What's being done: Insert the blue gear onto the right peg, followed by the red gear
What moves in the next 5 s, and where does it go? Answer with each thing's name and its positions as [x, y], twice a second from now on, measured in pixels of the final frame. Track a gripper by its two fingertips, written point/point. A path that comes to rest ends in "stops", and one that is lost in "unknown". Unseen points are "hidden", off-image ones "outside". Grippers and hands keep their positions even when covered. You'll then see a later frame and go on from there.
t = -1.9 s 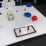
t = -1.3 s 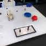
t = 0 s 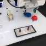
blue gear: [28, 15] [28, 15] [29, 14] [31, 13] [33, 12] [34, 13] [34, 16] [33, 21] [32, 25] [30, 26] [30, 25]
robot gripper: [25, 14]/[34, 13] [25, 17]/[34, 15] [26, 16]/[34, 14] [28, 15]/[34, 13] [29, 14]/[36, 12] [30, 14]/[38, 13] [29, 18]/[38, 16] [28, 23]/[38, 21] [27, 27]/[37, 25] [26, 28]/[35, 26] [26, 27]/[35, 25]

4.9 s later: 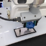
blue gear: [30, 25] [29, 25] [30, 25] [30, 26] [29, 27] [29, 28] [29, 30] [28, 29] stops
robot gripper: [26, 27]/[35, 25] [25, 27]/[34, 25] [25, 27]/[35, 25] [25, 28]/[35, 26] [25, 29]/[34, 27] [25, 31]/[34, 29] [25, 32]/[33, 30] [24, 28]/[37, 26] [26, 24]/[38, 22] [29, 20]/[40, 18] [31, 17]/[41, 15]

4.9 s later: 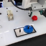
red gear: [35, 18] [35, 18] [35, 18] [35, 18] [36, 18] [37, 17] [36, 16] [35, 14] [35, 16] [34, 21] [32, 25]
robot gripper: [31, 17]/[41, 15] [31, 18]/[41, 16] [30, 20]/[40, 18] [32, 20]/[39, 18] [33, 20]/[39, 19] [34, 18]/[40, 17] [33, 17]/[39, 16] [32, 16]/[39, 15] [31, 18]/[38, 17] [30, 23]/[37, 22] [29, 27]/[36, 25]

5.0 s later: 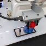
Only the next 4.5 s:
red gear: [32, 25] [31, 26] [31, 26] [31, 26] [30, 26] [30, 25] [31, 24] [30, 26] [29, 27] [29, 28]
robot gripper: [29, 27]/[36, 25] [28, 28]/[35, 27] [27, 28]/[34, 27] [27, 28]/[34, 26] [27, 28]/[34, 27] [27, 28]/[34, 26] [27, 27]/[34, 25] [26, 28]/[33, 26] [26, 29]/[33, 28] [26, 30]/[32, 29]

